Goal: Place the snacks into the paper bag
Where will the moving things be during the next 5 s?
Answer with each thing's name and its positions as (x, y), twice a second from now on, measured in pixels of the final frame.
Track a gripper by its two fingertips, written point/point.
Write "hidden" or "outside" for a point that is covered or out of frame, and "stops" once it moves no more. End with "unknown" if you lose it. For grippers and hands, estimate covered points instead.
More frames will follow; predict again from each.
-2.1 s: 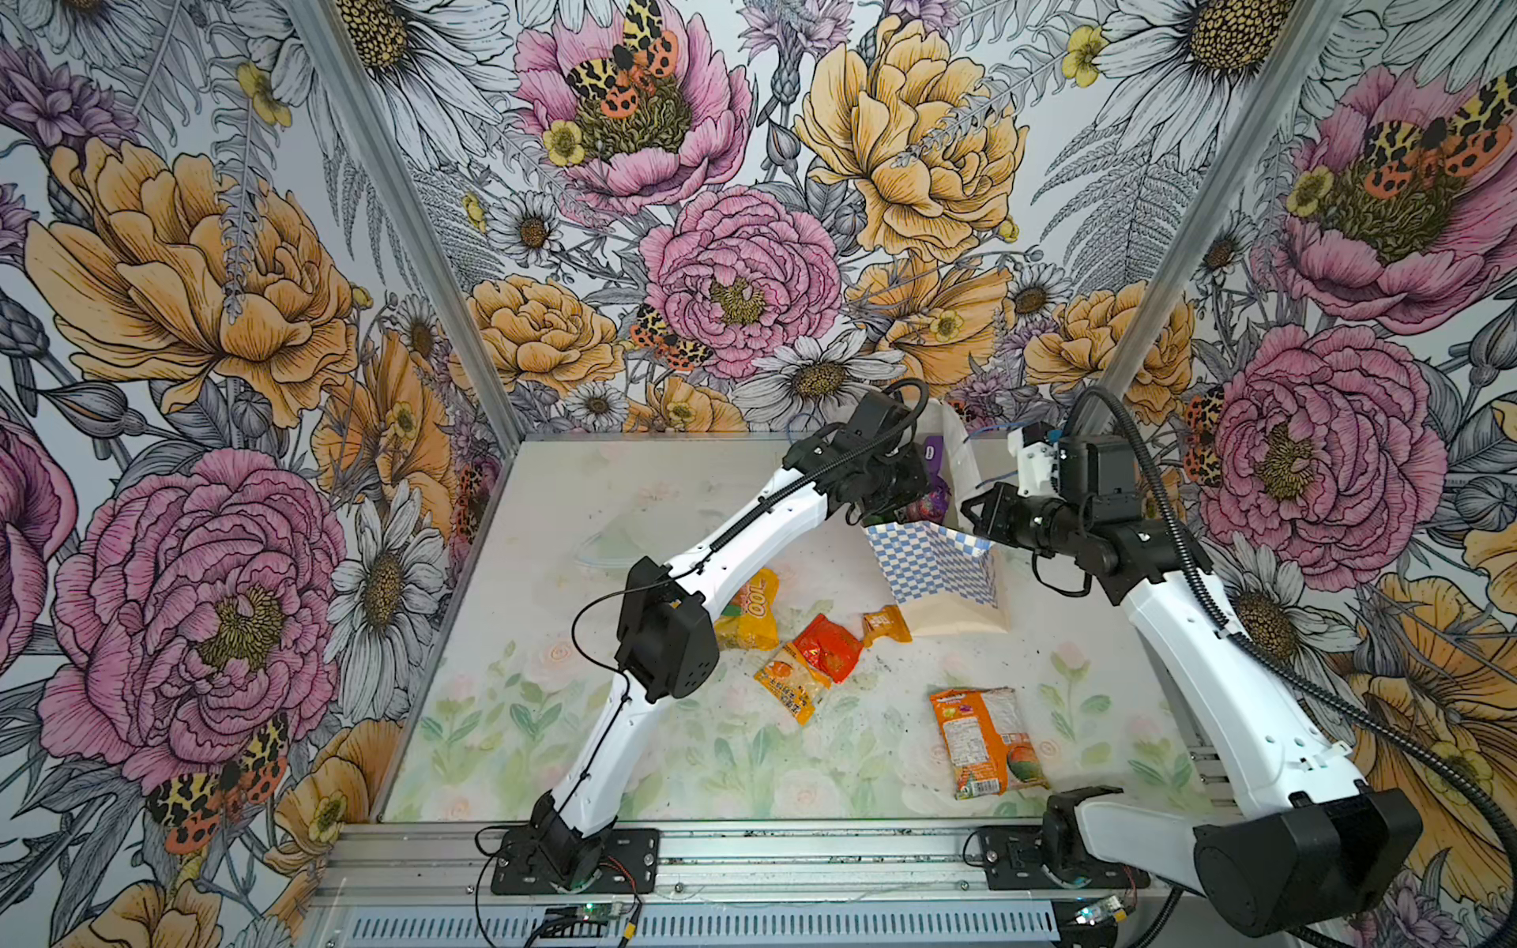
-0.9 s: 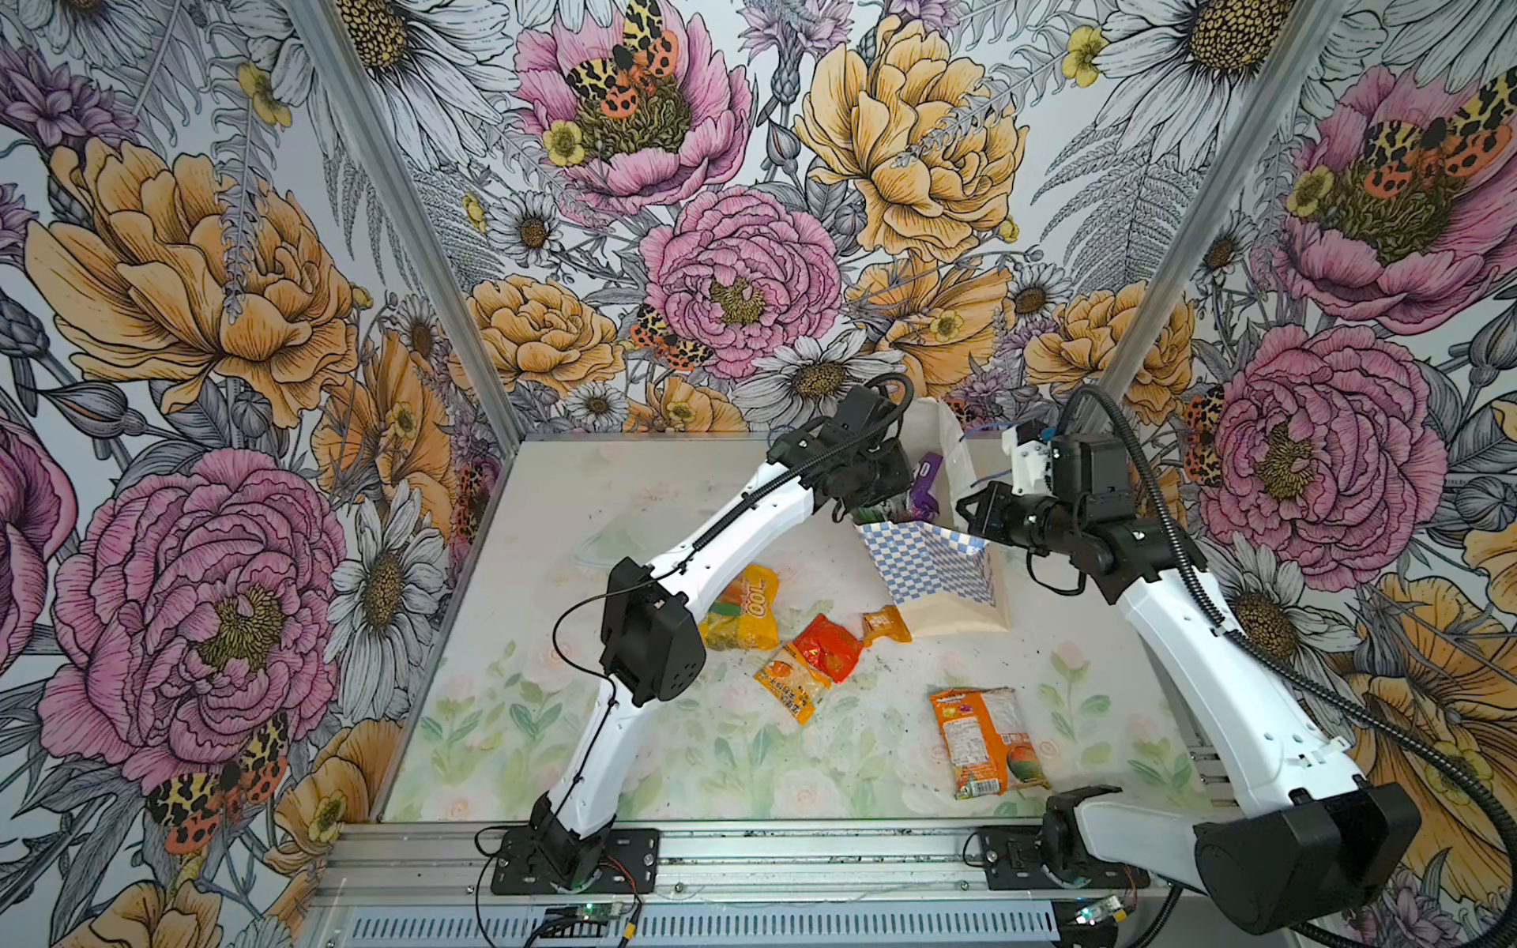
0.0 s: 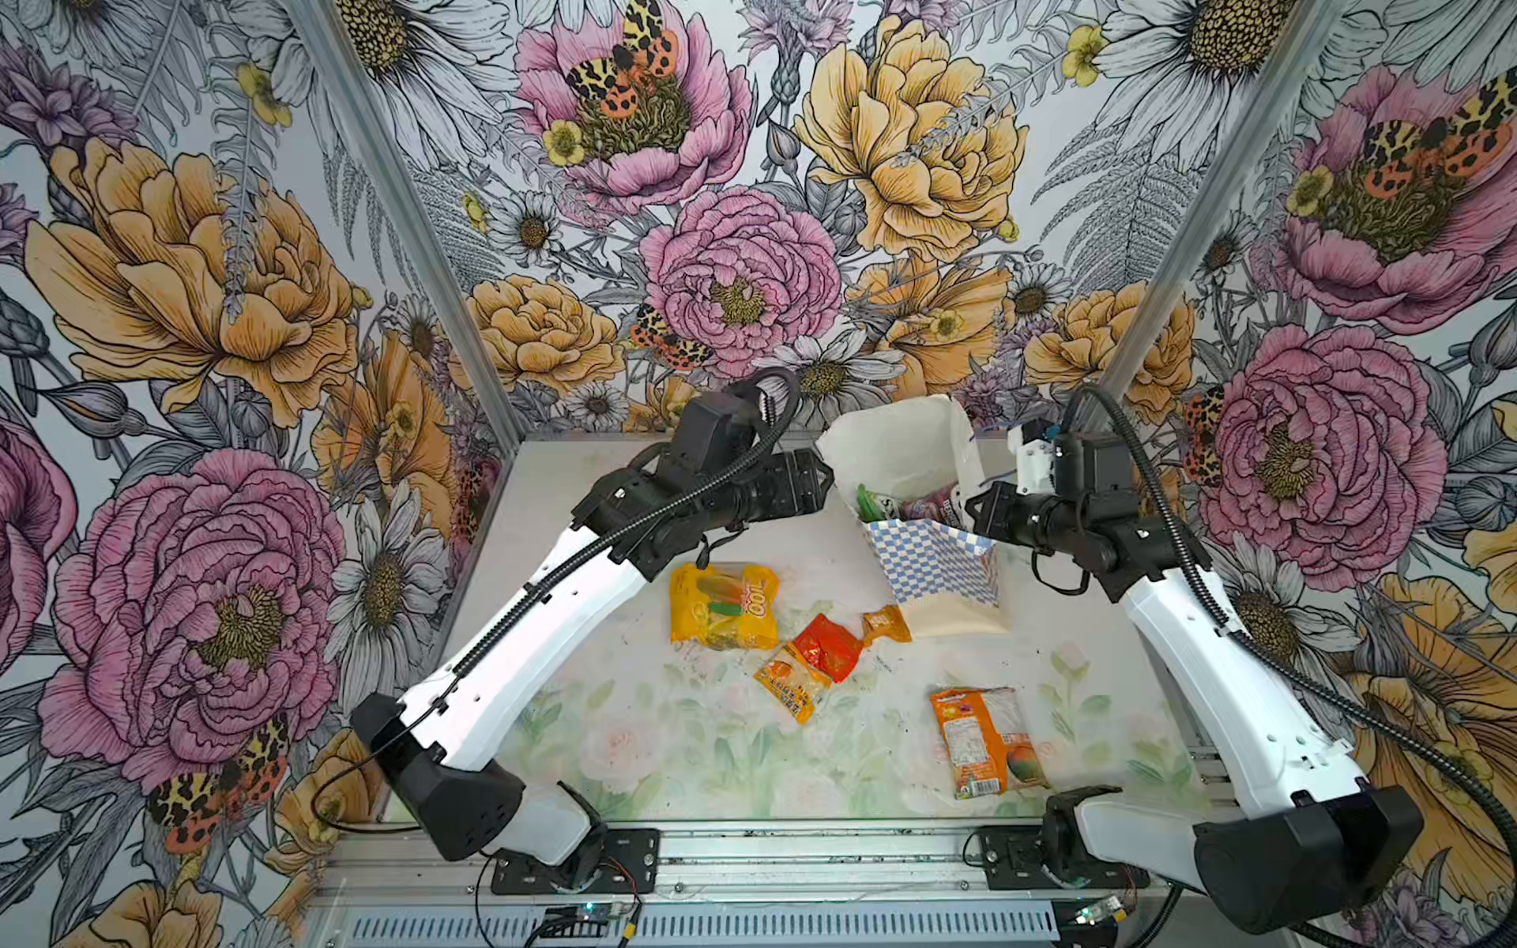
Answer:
large orange and white snack packet: (986, 739) (986, 739) (986, 739) (986, 739) (988, 741) (988, 744) (973, 735) (942, 707) (911, 677) (891, 642) (868, 580)
robot's left gripper: (782, 487)/(834, 478) (824, 641)/(872, 677) (902, 689)/(941, 737) (927, 683)/(965, 720) (947, 694)/(979, 725) (944, 706)/(962, 722) (931, 708)/(931, 708) (921, 695)/(922, 695) (910, 673)/(911, 673) (881, 633)/(881, 634) (859, 570)/(859, 571)

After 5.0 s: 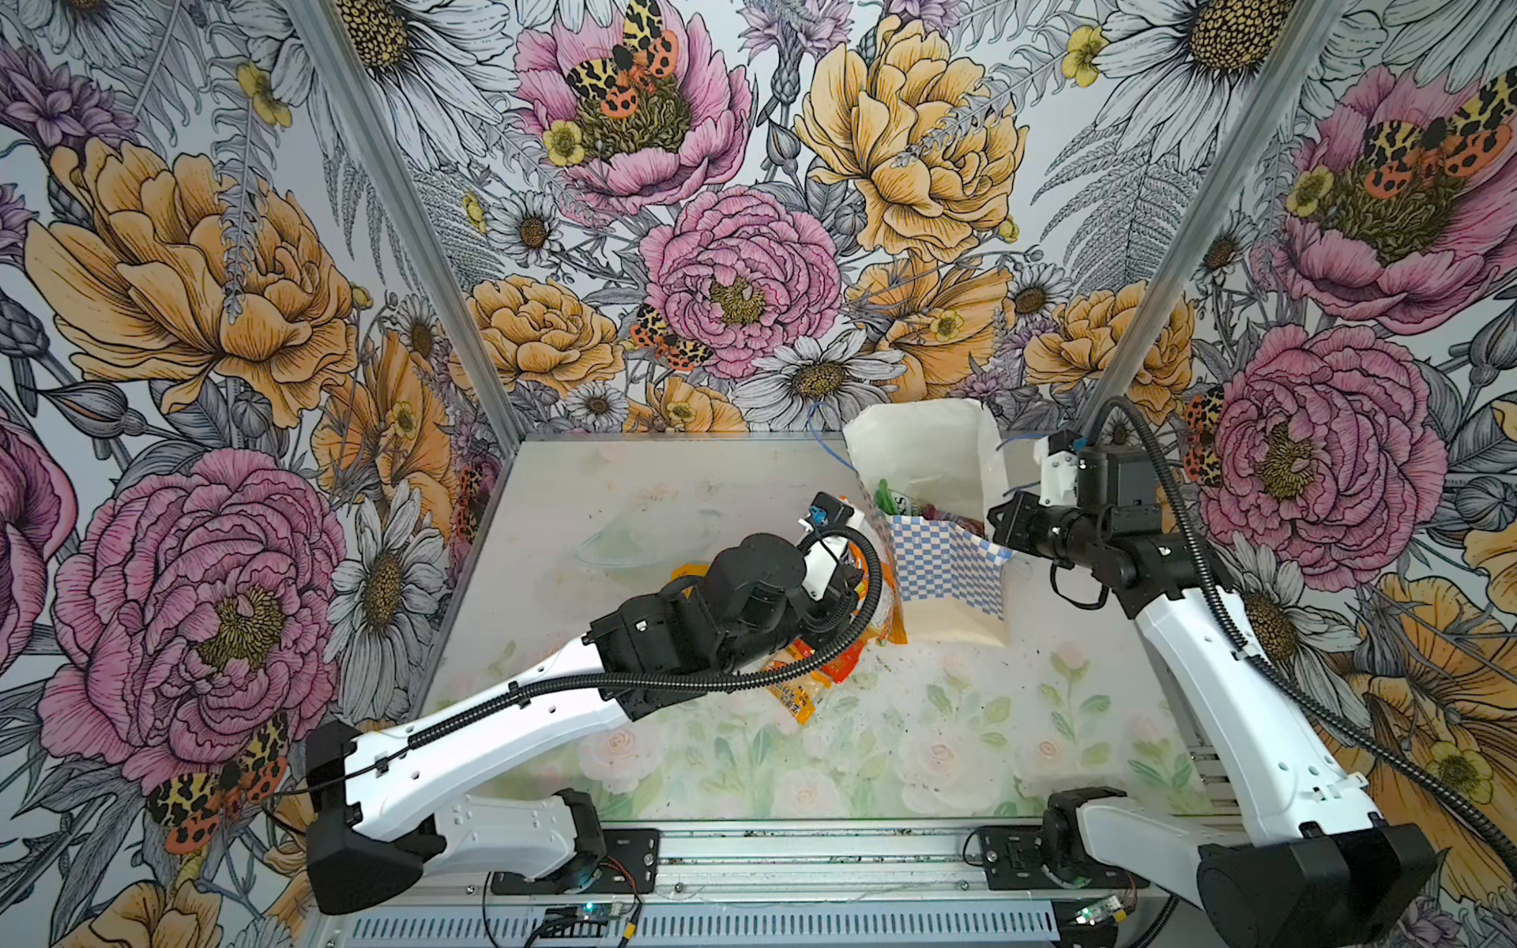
large orange and white snack packet: (870, 588) (861, 500) (897, 461) (935, 457) (950, 491) (951, 506) (956, 516) (960, 524) hidden hidden hidden
robot's left gripper: (860, 574)/(860, 575) (839, 476)/(840, 476) (902, 437)/(903, 437) (945, 416)/(946, 417) (956, 455)/(956, 456) (961, 466)/(961, 466) (963, 495)/(963, 495) (951, 487)/(974, 504) (924, 441)/(973, 451) (845, 496)/(900, 487) (853, 491)/(891, 479)

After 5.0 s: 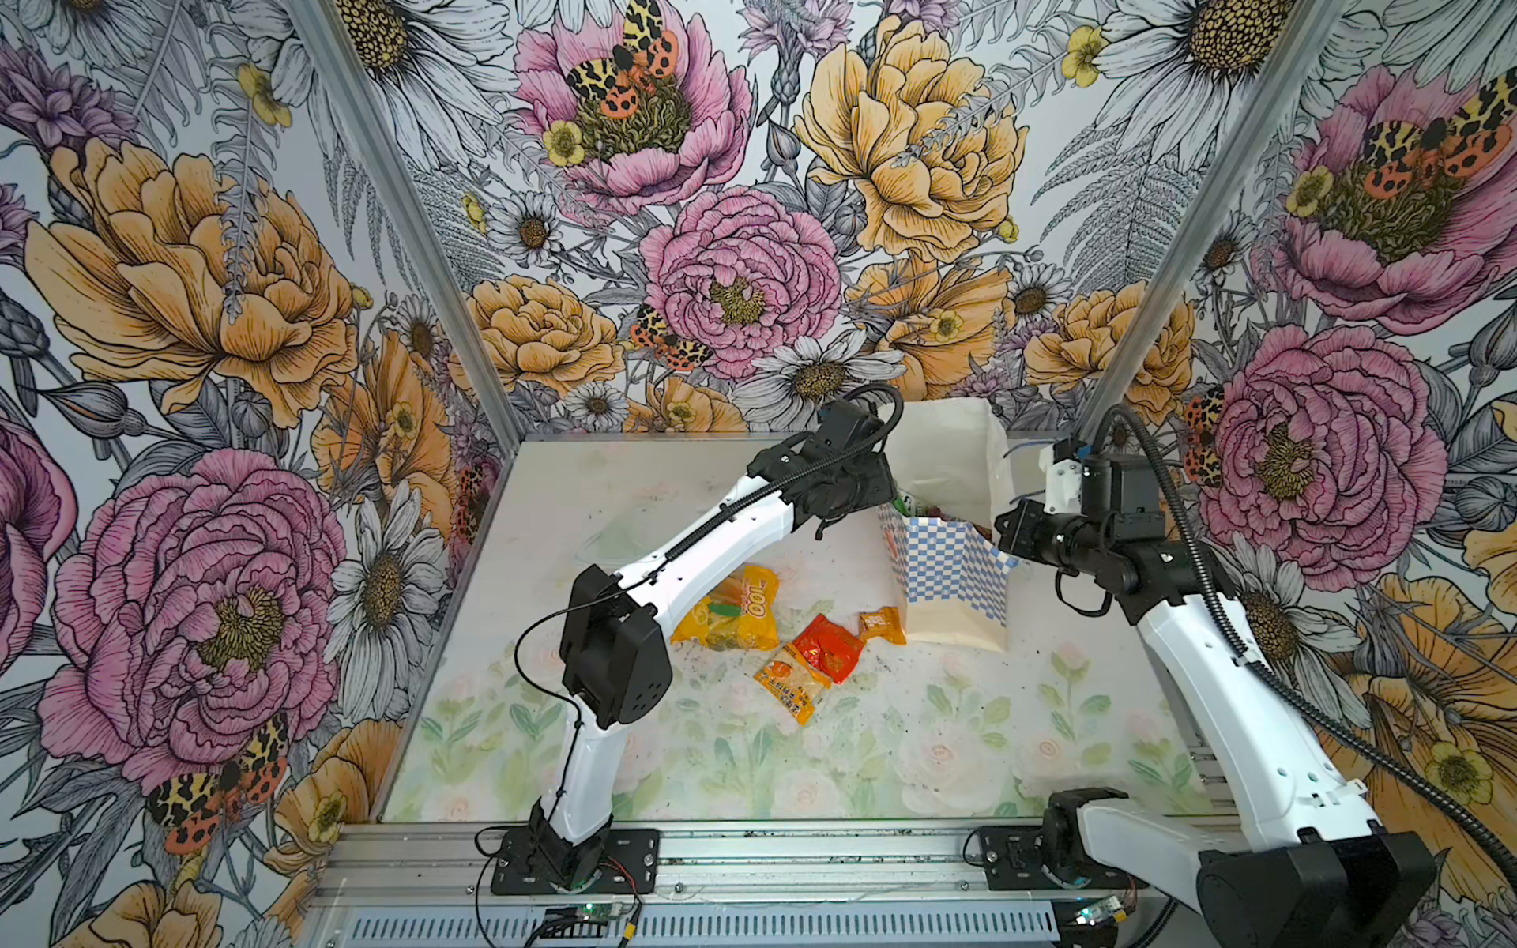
blue checkered paper bag: (946, 519) (915, 519) (891, 519) (903, 521) (912, 532) (906, 537) (898, 538) stops
red snack packet: (825, 647) (817, 649) (799, 656) (780, 666) stops
small yellow-orange snack packet: (792, 683) (789, 686) (779, 700) (768, 718) stops
tiny orange snack packet: (884, 626) (855, 623) (820, 612) (792, 600) stops
robot's left gripper: (855, 492)/(890, 480) (863, 491)/(864, 491) (798, 486)/(799, 486) (864, 507)/(865, 507) (870, 516)/(871, 516) (849, 520)/(850, 520) (822, 506)/(864, 503) (755, 509)/(814, 520) (623, 569)/(670, 546) (645, 637)/(678, 600) (676, 637)/(702, 606)
robot's right gripper: (998, 521)/(999, 522) (982, 520)/(984, 520) (921, 513)/(922, 513) (939, 512)/(940, 512) (969, 519)/(970, 519) stops

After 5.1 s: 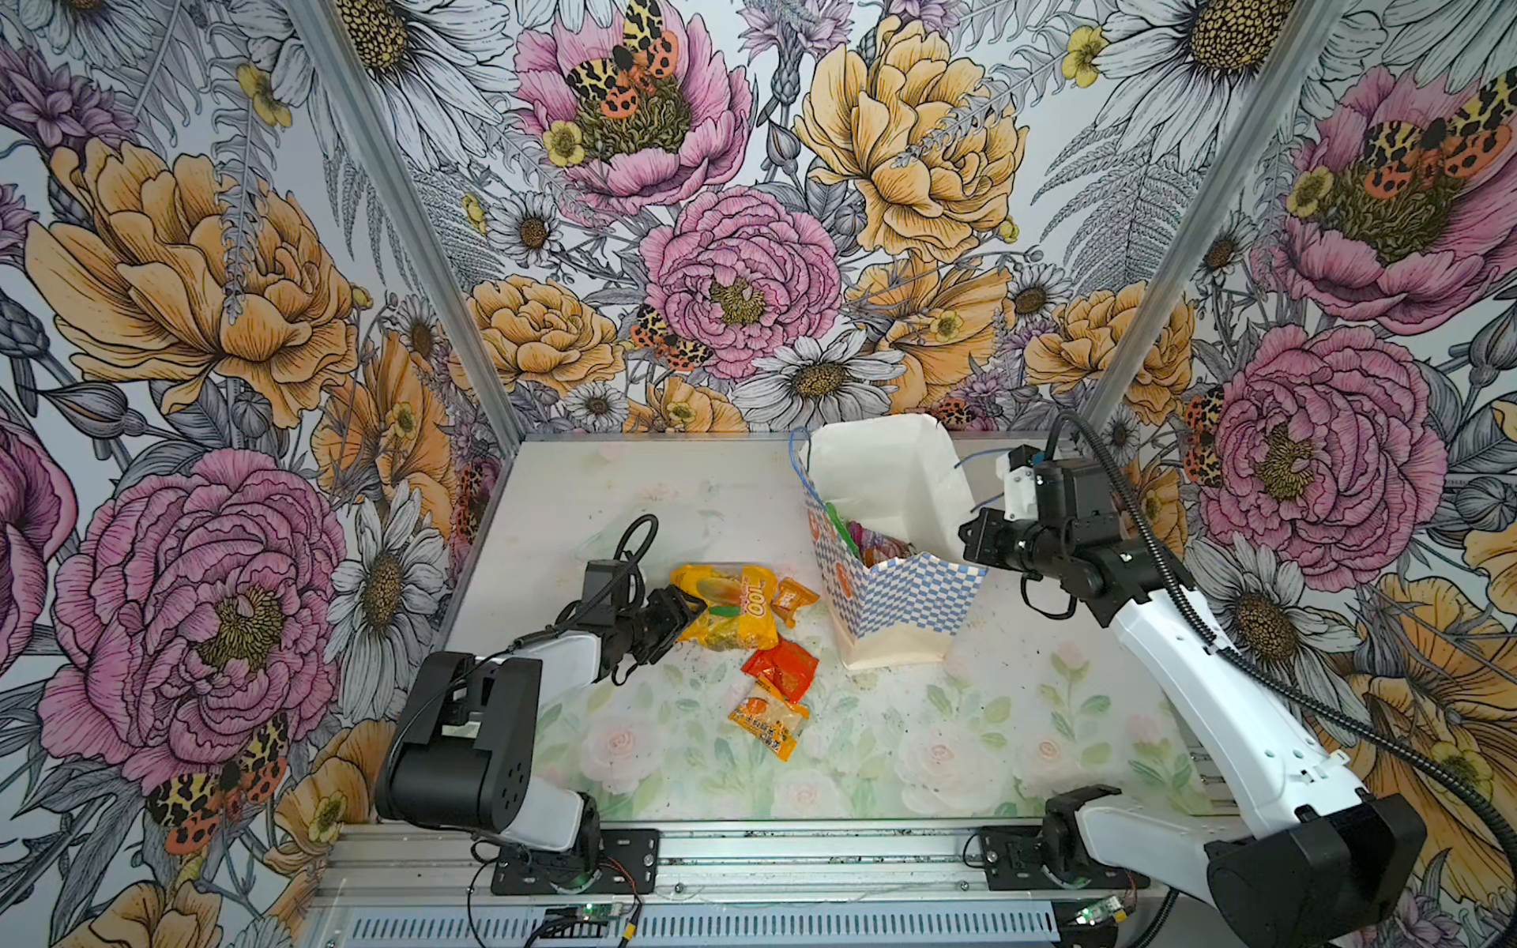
large yellow snack packet: (725, 604) (713, 608) (696, 615) (679, 595) (665, 557) (676, 511) (762, 462) (844, 438) (882, 465) (884, 510) (896, 540)
robot's left gripper: (683, 633)/(705, 607) (692, 620)/(700, 611) (669, 617)/(676, 610) (665, 601)/(672, 597) (649, 547)/(656, 544) (656, 503)/(662, 501) (751, 448)/(757, 448) (840, 416)/(847, 417) (875, 440)/(880, 440) (881, 469)/(887, 469) (893, 503)/(898, 503)

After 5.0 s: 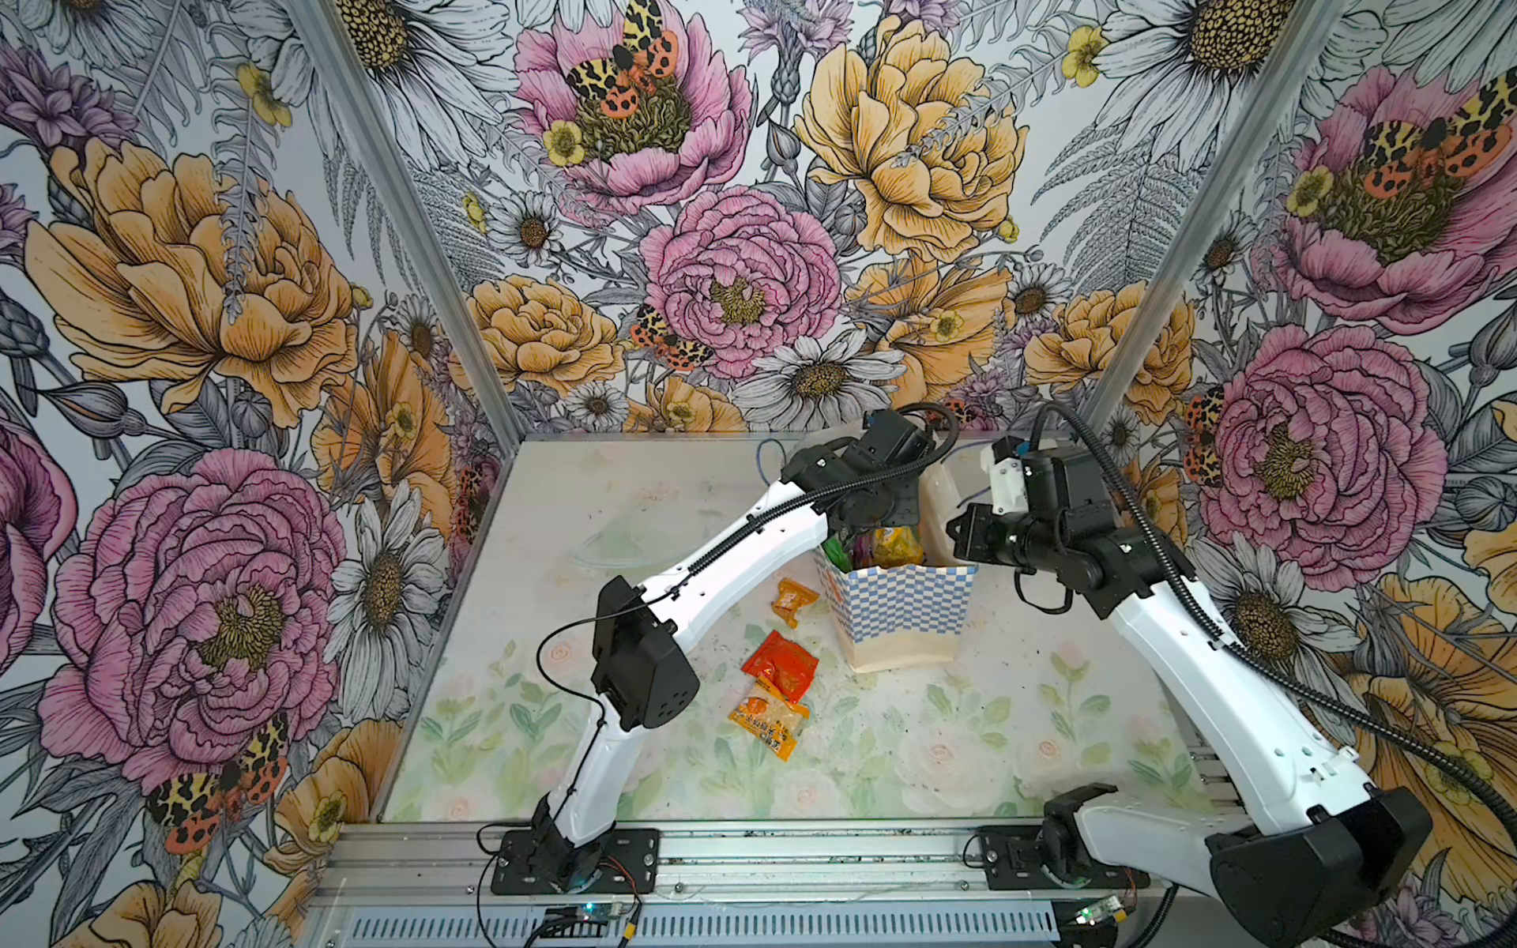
robot's left gripper: (893, 503)/(898, 503) (898, 514)/(903, 514) (898, 509)/(911, 508) (885, 485)/(930, 483) (867, 455)/(927, 457) (775, 468)/(841, 472) (615, 534)/(680, 522) (634, 625)/(690, 608) (694, 688)/(750, 680) (711, 710)/(766, 713) (730, 693)/(767, 702)

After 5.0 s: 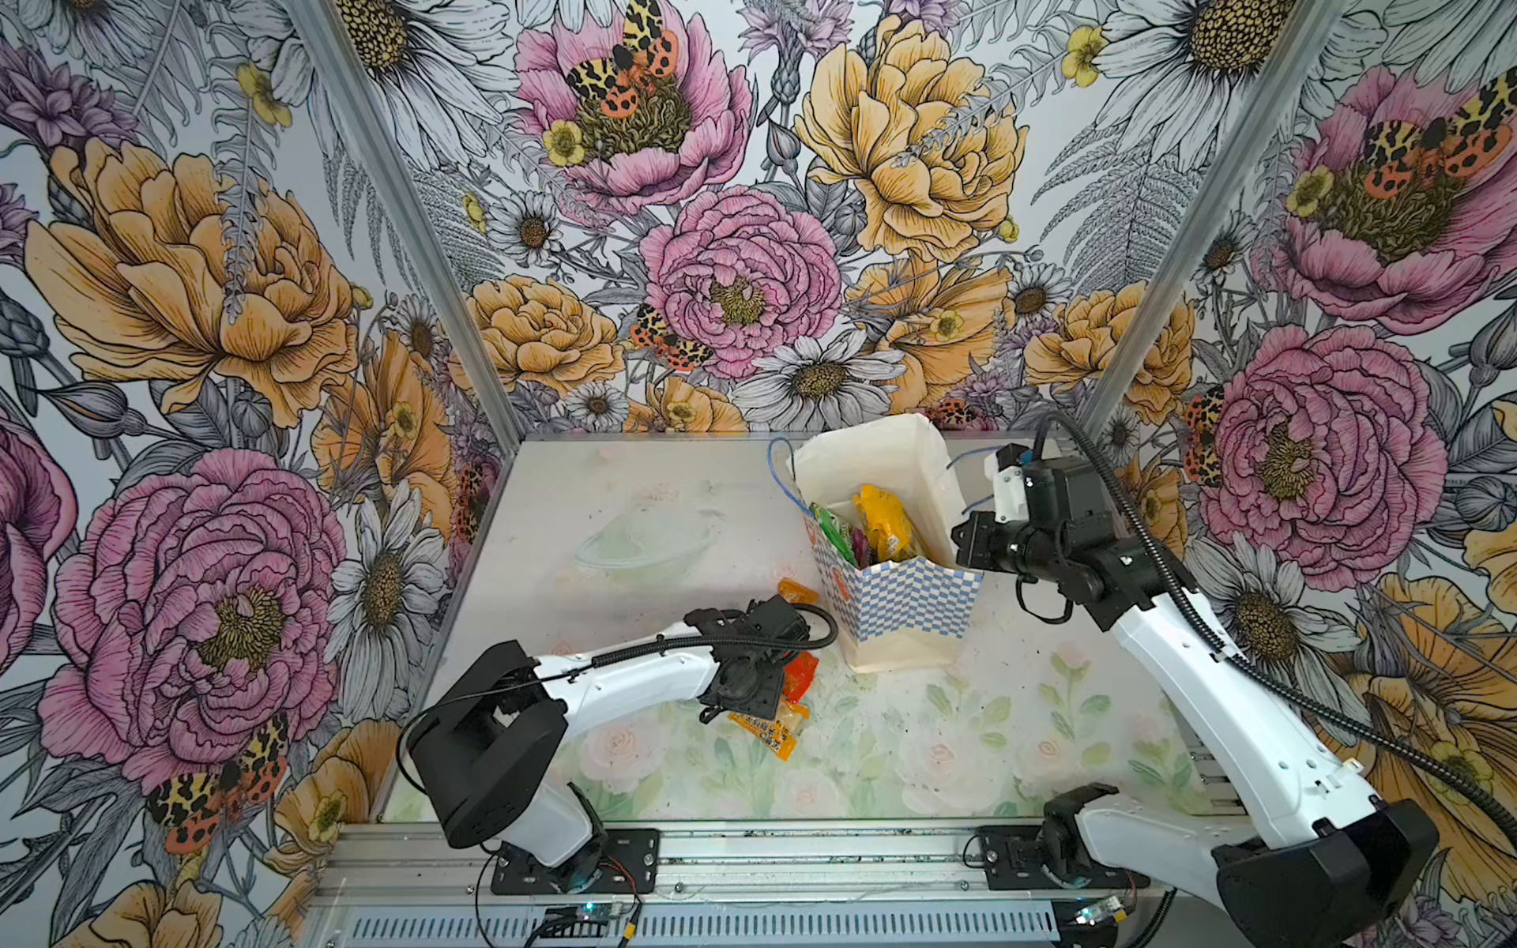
small yellow-orange snack packet: (768, 718) (774, 712) (769, 713) (762, 691) (747, 635) (776, 530) (827, 468) (884, 464) (903, 486) hidden hidden
robot's left gripper: (729, 693)/(767, 702) (754, 699)/(775, 704) (756, 701)/(761, 702) (742, 677)/(746, 678) (717, 612)/(722, 613) (728, 499)/(734, 500) (796, 436)/(801, 437) (862, 436)/(867, 437) (871, 469)/(875, 470) (867, 476)/(882, 482) (866, 473)/(890, 482)

